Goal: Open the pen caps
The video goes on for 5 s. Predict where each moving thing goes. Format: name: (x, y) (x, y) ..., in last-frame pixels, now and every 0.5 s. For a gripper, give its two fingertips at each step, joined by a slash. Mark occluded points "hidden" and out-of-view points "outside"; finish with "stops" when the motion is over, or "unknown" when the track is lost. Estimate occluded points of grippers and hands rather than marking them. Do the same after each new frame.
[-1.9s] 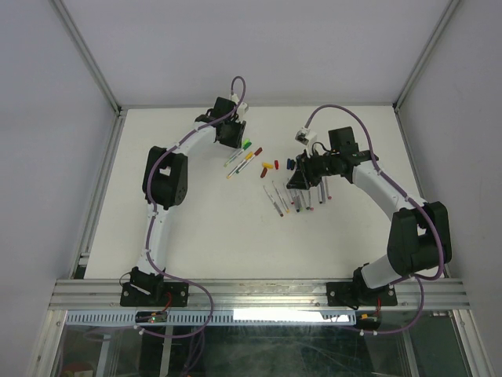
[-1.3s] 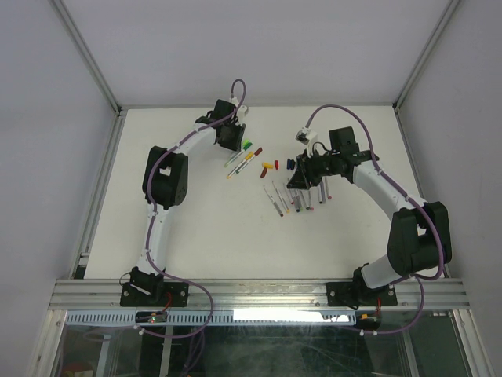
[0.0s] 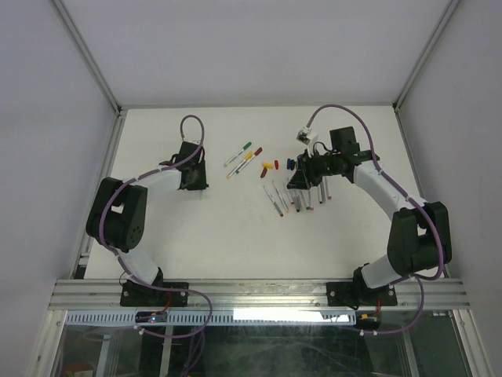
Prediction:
white pen with light green tip: (202, 181) (204, 180) (208, 188) (236, 206) (251, 197) (259, 195) stops
light green pen cap: hidden hidden hidden (236, 193) (249, 185) (257, 183) (258, 184) (256, 185) (256, 189) hidden hidden
robot's left gripper: (203, 187)/(205, 187) (204, 183)/(208, 182) (207, 190)/(208, 190) (236, 203)/(237, 203) (254, 193)/(254, 193) (260, 195)/(261, 194) (261, 194)/(261, 194) (258, 191)/(262, 191) (244, 181)/(254, 182) (257, 186)/(263, 185) (259, 185)/(260, 184)
robot's right gripper: (288, 186)/(292, 182) (288, 186)/(292, 182) (282, 193)/(287, 186) (265, 214)/(268, 205) (259, 209)/(264, 202) (257, 208)/(260, 203) (258, 204)/(258, 204) (257, 205)/(257, 205) (259, 206)/(259, 206) stops

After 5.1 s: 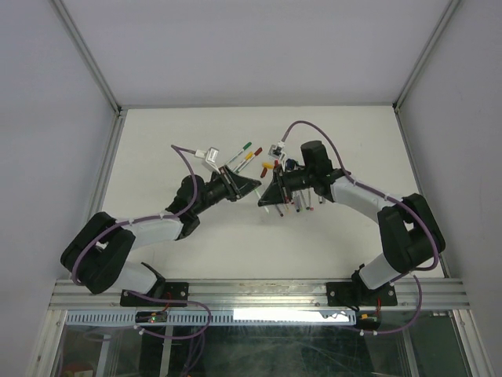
white pen with light green tip: (260, 197) (261, 207) (265, 209) stops
robot's left gripper: (257, 180)/(258, 180) (214, 119)/(215, 119) (219, 167)/(220, 166) (226, 183)/(227, 182) (228, 185)/(229, 184) (229, 185)/(231, 184) (238, 189)/(240, 189) (248, 181)/(250, 181) (256, 172)/(258, 172) stops
robot's right gripper: (258, 204)/(258, 204) (257, 209)/(257, 209) (263, 210)/(263, 210) (267, 207)/(269, 206) (266, 207)/(270, 205) (265, 208)/(269, 206) (272, 191)/(276, 189) (282, 189)/(284, 186) (284, 190)/(287, 187) stops

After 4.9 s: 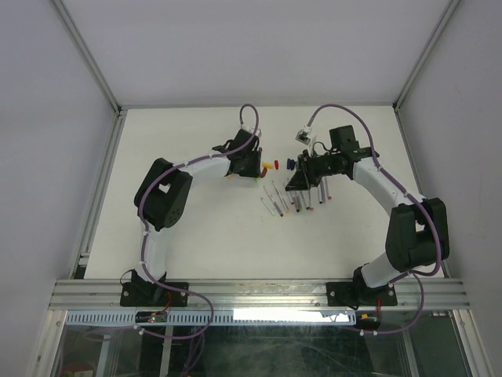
white pen with dark green tip: hidden hidden (238, 154) (238, 154) (238, 154) (237, 154) (231, 156) (215, 173) (210, 201) (229, 215) (243, 206)
dark green pen cap: hidden hidden hidden (247, 145) (247, 145) (245, 145) (242, 143) hidden (211, 188) (228, 200) (241, 191)
robot's left gripper: (255, 175)/(260, 175) (253, 173)/(258, 174) (240, 155)/(248, 157) (225, 146)/(233, 150) (231, 151)/(238, 154) (234, 153)/(238, 156) (231, 156)/(232, 156) (213, 176)/(214, 176) (209, 203)/(211, 203) (229, 216)/(230, 215) (243, 207)/(244, 207)
robot's right gripper: (286, 188)/(289, 185) (287, 187)/(290, 184) (287, 187)/(290, 184) (287, 187)/(290, 184) (288, 187)/(290, 184) (288, 187)/(290, 185) (287, 187)/(289, 185) (285, 187)/(287, 184) (266, 220)/(268, 213) (251, 224)/(253, 218) (249, 223)/(252, 218)

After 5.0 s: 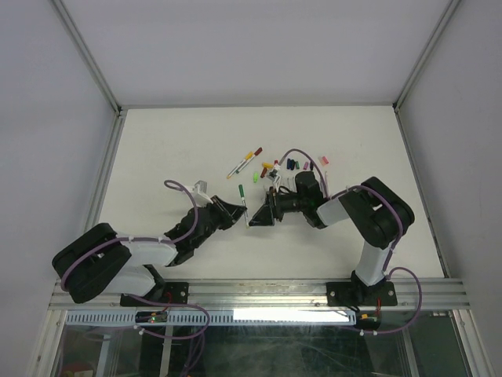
white pen with dark green tip: (244, 206) (248, 204) (249, 194) (253, 182) (264, 178) (268, 180) (269, 180) (271, 180) (272, 181) (267, 180) (259, 190)
dark green pen cap: (242, 191) (245, 190) (246, 180) (248, 169) (259, 166) (263, 166) (264, 167) (265, 167) (266, 167) (247, 142) (217, 126)
robot's left gripper: (244, 207)/(245, 207) (248, 208)/(249, 207) (248, 206)/(252, 204) (227, 185)/(240, 190) (238, 173)/(249, 179) (256, 166)/(262, 170) (264, 164)/(270, 164) (266, 163)/(268, 163) (269, 163)/(270, 163) (264, 159)/(266, 159) (207, 96)/(209, 95)
robot's right gripper: (249, 223)/(252, 218) (246, 223)/(248, 221) (247, 219)/(247, 219) (254, 200)/(254, 200) (269, 200)/(269, 200) (270, 202)/(270, 202) (271, 201)/(271, 201) (271, 200)/(270, 197) (270, 195)/(270, 192) (267, 191)/(267, 191) (259, 204)/(259, 204)

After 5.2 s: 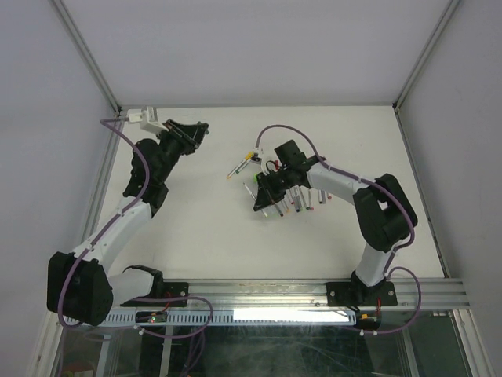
white pen with dark green tip: (255, 200) (261, 208) stops
dark green pen cap: (206, 129) (223, 179) (229, 189) (236, 191) (244, 189) (251, 185) stops
white pen with yellow cap: (239, 165) (239, 165) (239, 165) (239, 165) (239, 165) (239, 165) (239, 165) (239, 165) (239, 165) (236, 165) (223, 172)
robot's left gripper: (204, 125)/(206, 124) (222, 178)/(224, 177) (227, 185)/(229, 183) (235, 194)/(237, 192) (243, 188)/(245, 186) (238, 187)/(247, 181) (222, 158)/(244, 159) (234, 153)/(242, 156) (237, 162)/(243, 164) (238, 163)/(240, 164) (221, 171)/(223, 172)
robot's right gripper: (256, 208)/(256, 208) (263, 217)/(264, 216) (264, 216)/(267, 214) (264, 217)/(268, 214) (266, 202)/(271, 198) (278, 174)/(284, 168) (276, 204)/(278, 183) (281, 199)/(284, 179) stops

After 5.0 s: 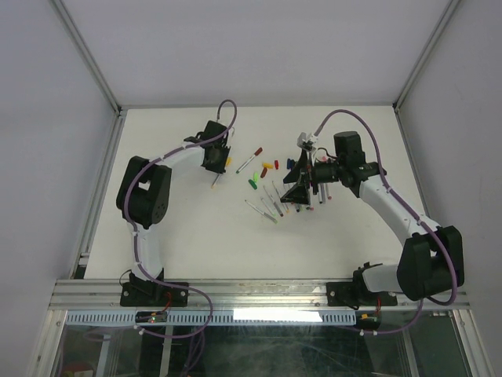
white pen with yellow cap: (222, 172) (218, 176) (222, 187) (239, 196) (249, 192) (253, 191) (256, 190) (260, 190) stops
robot's left gripper: (220, 171)/(223, 172) (220, 173)/(221, 173) (217, 184)/(218, 184) (240, 198)/(241, 198) (249, 190)/(249, 190) (253, 190)/(253, 190) (250, 188)/(257, 190) (234, 174)/(244, 182) (243, 173)/(249, 185) (252, 169)/(254, 178) (260, 177)/(261, 181)
robot's right gripper: (281, 198)/(283, 181) (281, 198)/(283, 181) (263, 212)/(268, 199) (254, 206)/(258, 196) (251, 209)/(254, 199) (250, 208)/(251, 206) (253, 206)/(253, 206) (261, 207)/(261, 207) (263, 209)/(263, 209) stops

